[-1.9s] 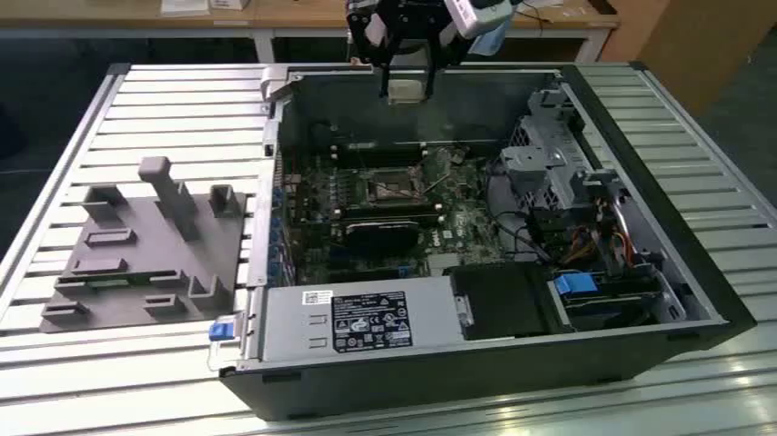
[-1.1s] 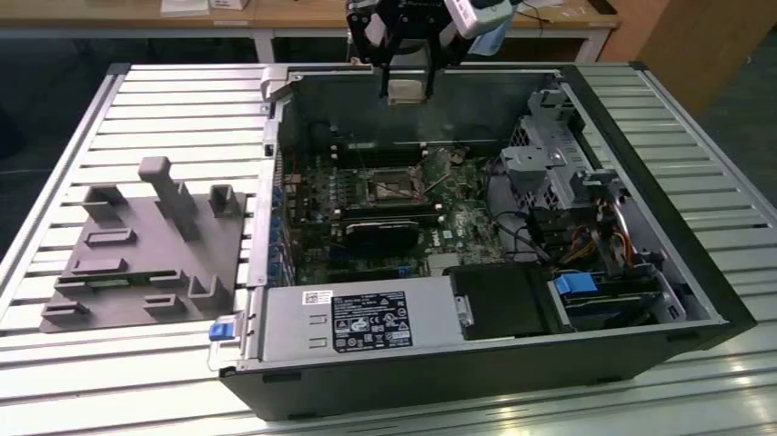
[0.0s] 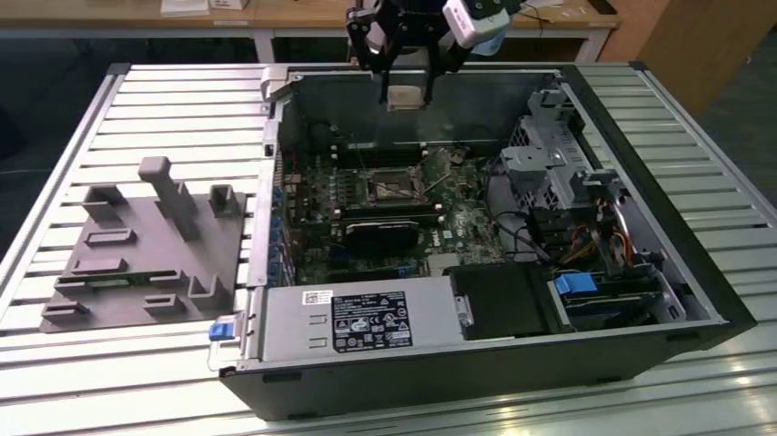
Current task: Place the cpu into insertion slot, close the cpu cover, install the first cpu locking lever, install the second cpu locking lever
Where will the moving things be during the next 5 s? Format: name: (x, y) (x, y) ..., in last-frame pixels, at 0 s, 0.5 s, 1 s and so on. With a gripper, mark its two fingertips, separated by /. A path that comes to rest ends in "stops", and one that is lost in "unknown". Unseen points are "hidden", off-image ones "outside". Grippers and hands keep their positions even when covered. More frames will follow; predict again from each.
silver CPU chip: (406, 97) (405, 101) (404, 105) (404, 107) (404, 109) (404, 111) (404, 113) stops
gripper: (421, 109)/(387, 109) (421, 113)/(386, 113) (421, 116)/(386, 117) (420, 119)/(386, 119) (421, 121)/(387, 120) (421, 124)/(387, 122) (421, 126)/(388, 122) stops

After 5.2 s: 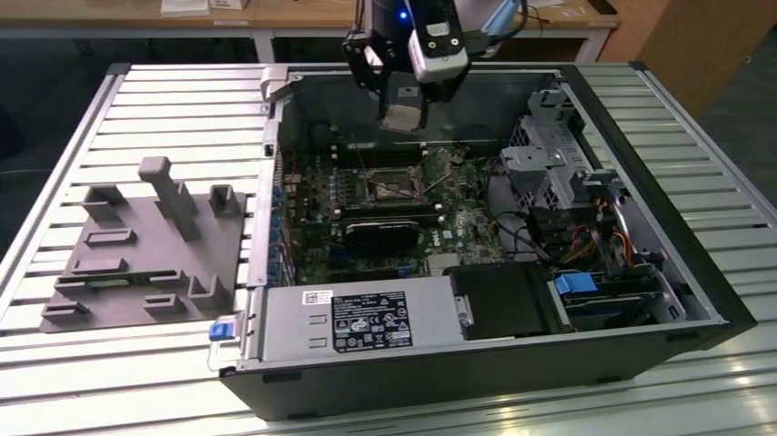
silver CPU chip: (402, 119) (402, 121) (403, 123) (403, 126) (403, 129) (403, 132) (403, 135) (403, 137) stops
gripper: (420, 131)/(387, 125) (422, 134)/(389, 128) (422, 137)/(390, 129) (422, 141)/(392, 131) (422, 144)/(393, 132) (422, 148)/(395, 134) (422, 151)/(396, 136) (421, 154)/(398, 138) (420, 158)/(399, 140) (419, 161)/(400, 142) (418, 164)/(402, 144)

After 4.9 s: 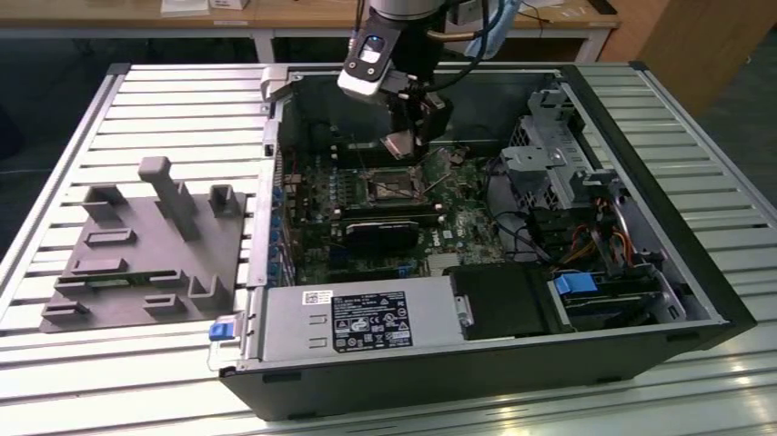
silver CPU chip: (402, 143) (401, 144) (401, 145) (401, 147) (401, 149) (401, 151) (400, 153) (399, 154) (399, 156) stops
gripper: (418, 163)/(401, 143) (417, 165)/(402, 144) (416, 165)/(403, 143) (415, 168)/(404, 145) (413, 171)/(405, 149) (412, 175)/(405, 152) (411, 175)/(404, 152) (409, 176)/(403, 154) (409, 178)/(403, 156) stops

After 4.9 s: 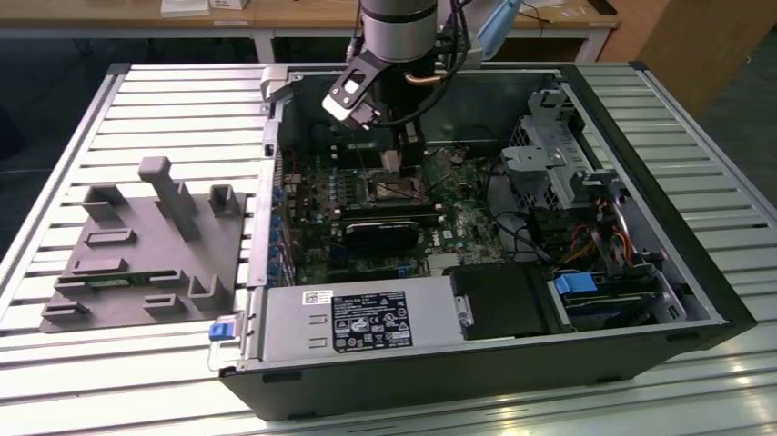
silver CPU chip: (398, 160) (398, 162) (397, 165) (397, 167) (397, 169) (397, 170) (397, 173) (397, 175) stops
gripper: (407, 182)/(401, 160) (406, 184)/(401, 162) (406, 186)/(400, 164) (405, 187)/(400, 165) (404, 189)/(399, 167) (403, 191)/(399, 169) (403, 192)/(398, 171) (402, 194)/(398, 173) stops

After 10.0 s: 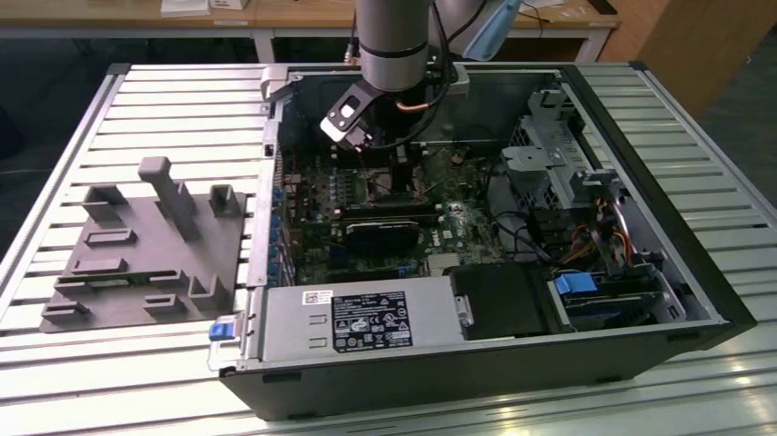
gripper: (399, 197)/(394, 172) (399, 197)/(395, 172) (398, 194)/(395, 177) (397, 189)/(396, 182) (397, 185)/(397, 185) (397, 186)/(397, 186) (397, 184)/(397, 184) (398, 180)/(398, 180) (398, 175)/(398, 175) (399, 170)/(399, 170) (399, 167)/(399, 167)

